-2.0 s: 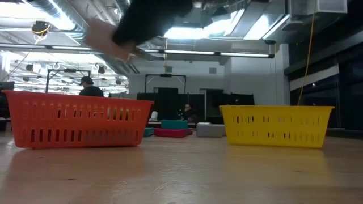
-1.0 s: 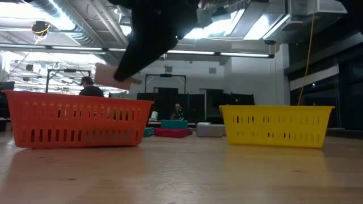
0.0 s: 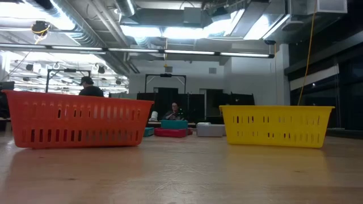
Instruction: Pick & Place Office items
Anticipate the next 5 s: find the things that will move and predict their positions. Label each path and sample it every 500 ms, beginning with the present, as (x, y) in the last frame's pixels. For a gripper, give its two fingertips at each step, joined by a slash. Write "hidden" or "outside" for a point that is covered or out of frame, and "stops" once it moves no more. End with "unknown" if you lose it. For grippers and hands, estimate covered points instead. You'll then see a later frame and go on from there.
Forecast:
light gray box: (210, 130) (210, 130) (210, 130) (210, 130) (209, 130) (204, 130) (208, 131) (209, 131) (197, 119) (169, 89) (134, 64)
robot's left gripper: (50, 8)/(42, 1) (152, 47)/(147, 41) (193, 74)/(191, 74) (206, 107)/(207, 111) (204, 124)/(205, 129) (202, 124)/(204, 128) (204, 120)/(203, 125) (207, 120)/(209, 121) (205, 136)/(209, 137) (201, 117)/(203, 116) (129, 72)/(119, 60)

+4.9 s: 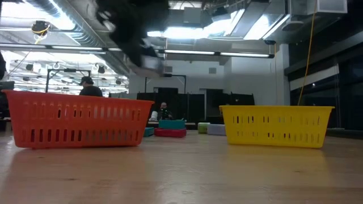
light gray box: (146, 66) (83, 55) (74, 72) (65, 99) (61, 111) stops
robot's left gripper: (150, 77)/(141, 67) (88, 70)/(70, 53) (77, 84)/(69, 70) (70, 98)/(63, 88) (83, 88)/(79, 74) (166, 68)/(171, 60) (197, 88)/(192, 89) (216, 102)/(211, 104) (223, 109)/(218, 110) (223, 124)/(219, 128) (221, 131)/(218, 133)

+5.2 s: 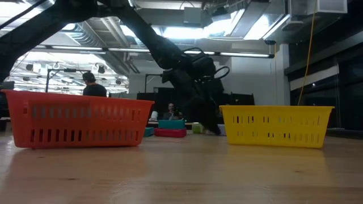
lavender box: (217, 130) (191, 98) (141, 80) (105, 69) (85, 56) (74, 70) (71, 77) hidden hidden hidden hidden
robot's left gripper: (221, 131)/(219, 132) (206, 92)/(203, 90) (139, 90)/(135, 82) (113, 68)/(113, 55) (89, 64)/(91, 45) (70, 88)/(74, 69) (69, 89)/(77, 71) (55, 96)/(63, 80) (72, 73)/(82, 54) (135, 71)/(140, 59) (176, 92)/(173, 94)

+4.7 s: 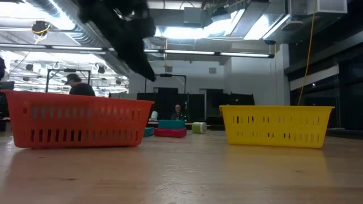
robot's left gripper: (153, 80)/(153, 76) (186, 103)/(180, 106) (201, 115)/(195, 118) (205, 116)/(199, 121) (206, 116)/(201, 120) (209, 117)/(204, 121) (205, 118)/(201, 123) (198, 116)/(193, 119) (200, 118)/(197, 120) (204, 117)/(203, 118) (199, 124)/(198, 122)

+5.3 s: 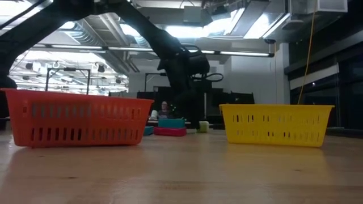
small green and white box: (202, 127) (209, 125) (174, 107) (134, 61) (101, 75) (104, 87) (105, 92) stops
robot's left gripper: (199, 128)/(199, 128) (206, 124)/(207, 124) (175, 104)/(174, 102) (131, 65)/(131, 58) (92, 73)/(97, 67) (97, 87)/(103, 81) (97, 77)/(107, 66) outside outside outside outside
robot's right gripper: outside outside outside outside outside outside outside outside (180, 16)/(187, 32) (171, 67)/(173, 71) (164, 102)/(169, 104)

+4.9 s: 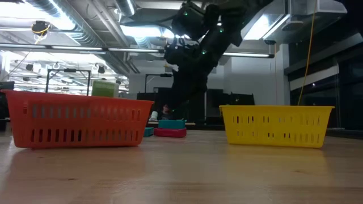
teal case: (172, 124) (172, 124) (172, 124) (172, 124) (172, 124) (169, 117) (176, 96) (229, 85) (264, 104) (255, 132) (254, 136)
robot's right gripper: (166, 102)/(171, 104) (161, 106)/(166, 108) (158, 115)/(163, 117) (157, 122)/(162, 123) (156, 124)/(160, 125) (153, 121)/(156, 122) (153, 98)/(156, 100) (204, 61)/(206, 64) (243, 95)/(246, 98) (203, 78)/(207, 82) (185, 106)/(192, 114)

